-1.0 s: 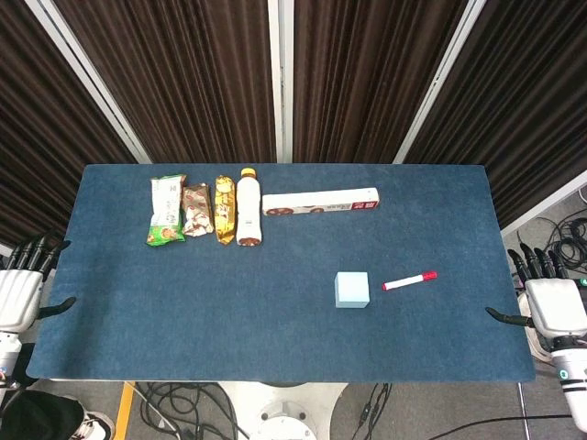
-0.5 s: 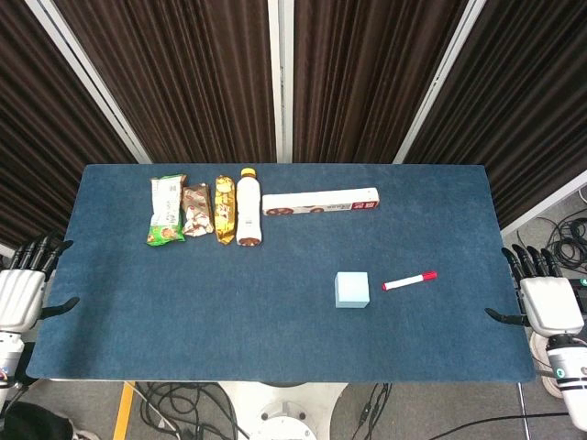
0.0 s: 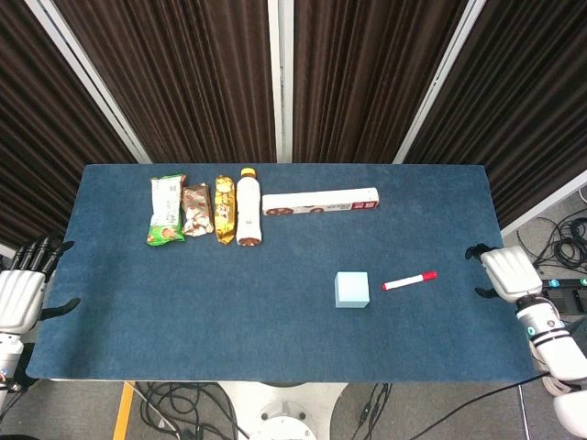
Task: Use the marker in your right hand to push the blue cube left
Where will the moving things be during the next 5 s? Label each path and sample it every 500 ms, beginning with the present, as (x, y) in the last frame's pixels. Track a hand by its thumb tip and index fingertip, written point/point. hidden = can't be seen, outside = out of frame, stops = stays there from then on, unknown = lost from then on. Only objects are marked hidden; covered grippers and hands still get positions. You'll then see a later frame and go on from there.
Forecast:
light blue cube: (352, 290) (352, 290) (352, 290) (352, 290) (352, 290) (352, 290) (352, 290) (352, 290) (352, 290) (352, 290) (335, 291)
white marker with red cap: (409, 280) (409, 280) (409, 280) (409, 280) (409, 280) (409, 280) (407, 280) (409, 276) (411, 284) (399, 287) (376, 286)
left robot hand: (80, 300)/(73, 243) (77, 299)/(72, 242) (74, 298)/(67, 242) (72, 298)/(65, 241) (72, 298)/(64, 240) (71, 297)/(61, 239) (69, 296)/(58, 239) (68, 295)/(55, 239) (67, 295)/(54, 239) (58, 297)/(41, 240) (52, 295)/(34, 240)
right robot hand: (475, 290)/(467, 258) (438, 290)/(430, 269) (425, 285)/(419, 272) (422, 283)/(415, 272) (421, 283)/(415, 273) (421, 283)/(415, 274) (419, 282)/(413, 273) (420, 278)/(416, 270) (424, 287)/(420, 278) (412, 292)/(409, 282) (389, 290)/(386, 280)

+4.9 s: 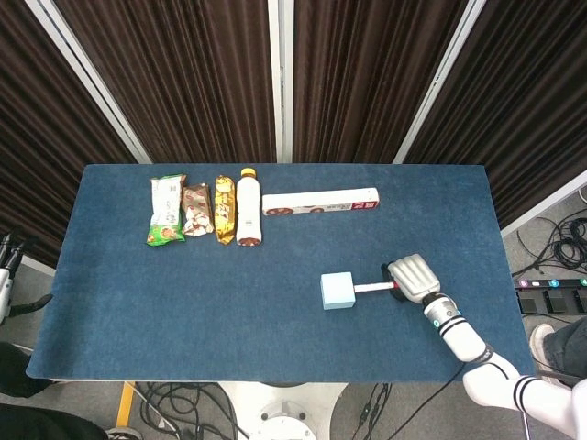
light blue cube: (338, 291) (323, 292) (322, 292) (279, 291) (278, 291) (266, 291) (244, 291) stops
white marker with red cap: (377, 286) (371, 284) (362, 291) (324, 289) (333, 288) (309, 286) (298, 283) (353, 274) (396, 275) (405, 279) (405, 282)
left robot hand: (52, 295)/(34, 240) (52, 295)/(34, 239) (54, 297)/(37, 242) (54, 298)/(38, 242) (55, 300)/(38, 244) (48, 300)/(29, 243) (46, 301)/(26, 242) (56, 302)/(40, 244) (67, 304)/(52, 248) stops
right robot hand: (391, 291)/(387, 280) (384, 288)/(381, 278) (377, 293)/(372, 284) (338, 291)/(332, 282) (347, 291)/(343, 282) (323, 288)/(318, 279) (313, 285)/(307, 276) (368, 278)/(364, 269) (411, 280)/(407, 270) (420, 288)/(411, 270) (425, 297)/(402, 250)

